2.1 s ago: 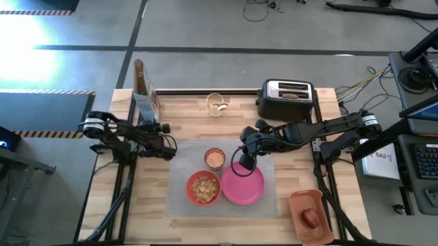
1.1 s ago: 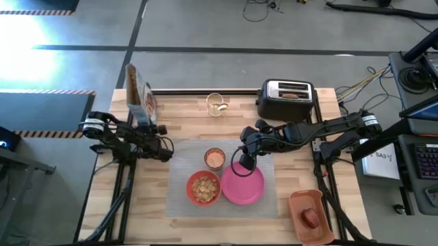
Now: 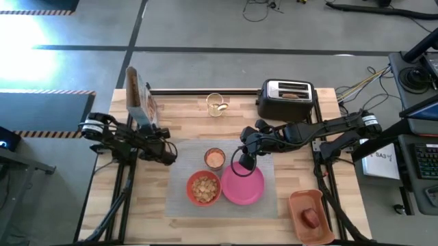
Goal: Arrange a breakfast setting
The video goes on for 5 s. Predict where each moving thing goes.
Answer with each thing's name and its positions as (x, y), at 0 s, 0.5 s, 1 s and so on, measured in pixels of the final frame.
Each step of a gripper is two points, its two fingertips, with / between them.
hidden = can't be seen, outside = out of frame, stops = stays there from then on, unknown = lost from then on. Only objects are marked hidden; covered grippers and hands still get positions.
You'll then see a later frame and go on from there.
robot's left gripper: (146, 126)/(154, 124) (144, 122)/(152, 120) (147, 129)/(156, 128) (149, 132)/(157, 131) (146, 127)/(155, 127) (148, 131)/(158, 132) (141, 127)/(150, 127) (143, 128)/(153, 128) (144, 133)/(158, 136) (156, 139)/(168, 145) (168, 146)/(178, 157)

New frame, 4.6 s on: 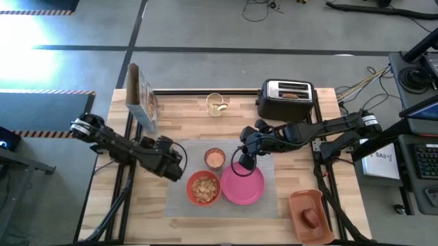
robot's left gripper: (159, 141)/(172, 147) (169, 148)/(178, 160) (170, 149)/(175, 164) (165, 139)/(171, 153) (166, 143)/(170, 158) (165, 141)/(168, 157) (165, 141)/(168, 156) (163, 138)/(168, 153) stops
robot's right gripper: (239, 147)/(241, 142) (239, 147)/(241, 142) (239, 147)/(241, 142) (235, 146)/(237, 141) (225, 144)/(227, 139) (225, 142)/(227, 137) (268, 112)/(272, 110) (283, 98)/(286, 95) (285, 98)/(288, 94) (289, 96)/(291, 92) (289, 99)/(291, 94)

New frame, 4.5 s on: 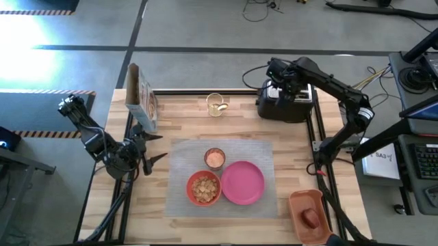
slice of toast: hidden hidden hidden hidden hidden (287, 89) hidden hidden hidden hidden (242, 189)
robot's right gripper: (289, 96)/(291, 92) (289, 99)/(291, 94) (291, 98)/(291, 97) (291, 96)/(291, 96) (290, 87)/(290, 87) (283, 90)/(283, 90) (263, 122)/(263, 122) (245, 170)/(245, 170) (243, 184)/(243, 184) (245, 185)/(246, 185) (249, 185)/(250, 181)

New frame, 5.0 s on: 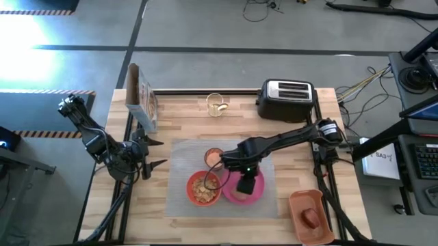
robot's right gripper: (249, 185)/(250, 181) (263, 182)/(265, 178) (270, 196)/(274, 191) (285, 214)/(290, 211) (294, 223)/(300, 222) (296, 225)/(303, 224) (301, 228)/(306, 227) (307, 228)/(316, 228) (306, 226)/(316, 224) (307, 223)/(317, 221) (311, 214)/(320, 212)

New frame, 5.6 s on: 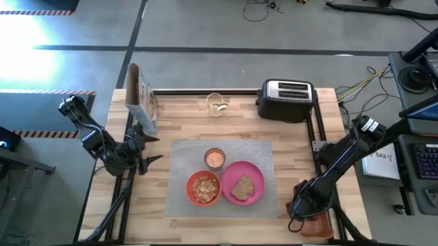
red apple: (312, 211) hidden hidden hidden hidden hidden (267, 161) (258, 154) (251, 148) (250, 147) (247, 140)
robot's right gripper: (308, 216)/(318, 213) (306, 217)/(315, 214) (306, 209)/(314, 204) (307, 205)/(311, 203) (310, 209)/(313, 208) (308, 211)/(310, 210) (268, 163)/(270, 162) (255, 152)/(256, 151) (252, 155)/(254, 154) (247, 157)/(253, 154) (245, 159)/(251, 154)

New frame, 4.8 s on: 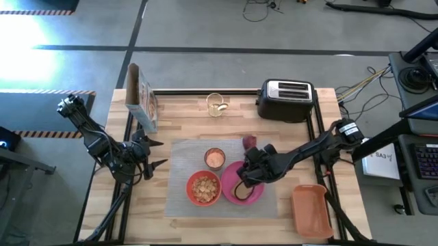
red apple: (249, 143) (243, 135) (242, 135) (243, 136) (243, 136) (244, 141) (244, 146) (245, 150) stops
robot's right gripper: (245, 160)/(251, 155) (242, 158)/(248, 152) (247, 135)/(254, 132) (246, 122)/(253, 120) (246, 121)/(253, 119) (241, 127)/(248, 126) (235, 139)/(241, 137) (231, 147)/(236, 144) (223, 126)/(229, 122) (222, 113)/(228, 111) (216, 111)/(222, 109)

